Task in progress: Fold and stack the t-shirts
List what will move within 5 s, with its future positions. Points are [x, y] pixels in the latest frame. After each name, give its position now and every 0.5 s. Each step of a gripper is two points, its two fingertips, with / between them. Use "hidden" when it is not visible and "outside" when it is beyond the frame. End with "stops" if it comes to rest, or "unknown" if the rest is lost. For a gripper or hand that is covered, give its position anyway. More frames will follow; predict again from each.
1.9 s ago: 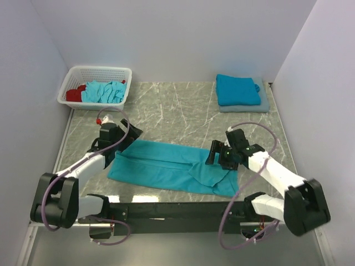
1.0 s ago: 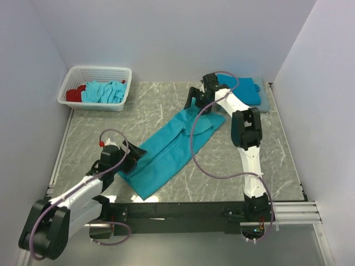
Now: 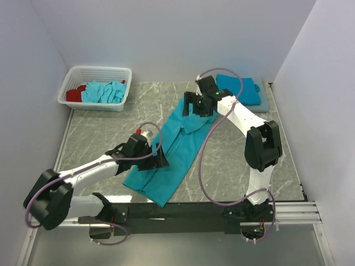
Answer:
teal t-shirt: [171, 151] [173, 149] [179, 142] [179, 142] [179, 142] [179, 142] [179, 142] [179, 142] [178, 138] [179, 128] [179, 124]
robot's left gripper: [153, 167]/[168, 165] [163, 173]/[178, 171] [174, 169]/[188, 167] [169, 164]/[183, 164] [150, 188]/[165, 183] [153, 190]/[156, 189] [155, 190]/[155, 190] [156, 190]/[156, 190] [160, 182]/[160, 182] [162, 145]/[162, 145] [161, 129]/[161, 129]
robot's right gripper: [184, 115]/[199, 116] [183, 126]/[198, 127] [175, 110]/[188, 111] [187, 106]/[203, 106] [195, 156]/[210, 157] [195, 173]/[209, 173] [194, 191]/[206, 191] [199, 192]/[200, 192] [197, 178]/[197, 178] [193, 146]/[193, 146] [194, 129]/[194, 129]

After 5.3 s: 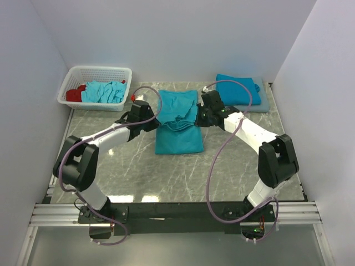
teal t-shirt: [179, 122] [179, 121] [179, 121] [179, 121] [179, 121] [179, 121] [179, 122] [181, 138] [183, 139] [183, 132] [183, 126]
robot's left gripper: [160, 124]/[160, 124] [162, 121]/[163, 120] [156, 122]/[168, 116] [148, 125]/[162, 118] [153, 151]/[166, 145] [157, 151]/[159, 150] [159, 149]/[159, 149] [158, 171]/[158, 171] [160, 163]/[160, 163] [158, 134]/[158, 134] [160, 117]/[160, 117]
robot's right gripper: [196, 124]/[196, 124] [195, 119]/[195, 119] [189, 118]/[202, 120] [194, 127]/[208, 130] [196, 143]/[208, 146] [199, 148]/[203, 149] [200, 150]/[200, 150] [205, 172]/[205, 172] [209, 166]/[209, 166] [209, 134]/[209, 134] [211, 118]/[211, 118]

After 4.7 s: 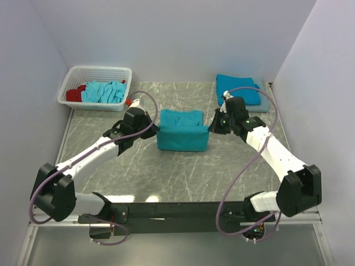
teal t-shirt: [183, 130] [184, 124] [183, 120] [182, 117] [181, 116] [181, 116] [181, 116] [183, 115] [196, 105] [212, 92] [220, 84]
robot's left gripper: [158, 129]/[158, 129] [159, 114]/[159, 114] [161, 106]/[161, 106] [160, 103]/[167, 100] [158, 101]/[170, 95] [161, 114]/[174, 108] [132, 109]/[148, 101] [101, 113]/[117, 101] [87, 126]/[101, 111] [76, 132]/[88, 115] [79, 133]/[92, 116]
robot's right gripper: [209, 129]/[209, 129] [210, 115]/[210, 115] [208, 107]/[208, 107] [201, 101]/[211, 105] [200, 99]/[213, 104] [196, 113]/[208, 117] [195, 116]/[202, 118] [195, 115]/[195, 115] [209, 99]/[209, 99] [221, 77]/[221, 77] [226, 72]/[226, 72]

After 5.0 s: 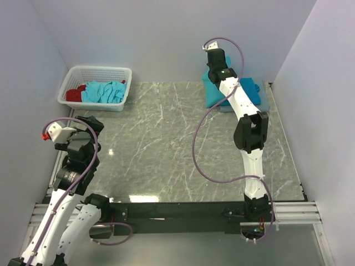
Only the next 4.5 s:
teal t-shirt: [221, 83] [225, 78] [228, 74] [231, 74] [234, 80] [237, 84] [240, 86] stops
robot's left gripper: [79, 133]/[92, 116] [79, 133]/[91, 116] [79, 133]/[91, 116] [79, 133]/[92, 116] [81, 133]/[94, 116] [82, 132]/[95, 115] [83, 130]/[96, 113] [83, 128]/[96, 111] [92, 128]/[105, 113] [96, 136]/[109, 122]
robot's right gripper: [226, 72]/[226, 72] [230, 67]/[230, 67] [236, 57]/[236, 57] [237, 59]/[237, 59] [241, 69]/[241, 69] [245, 76]/[245, 76] [245, 79]/[259, 79] [245, 80]/[262, 82] [243, 88]/[262, 95] [230, 119]/[246, 125]

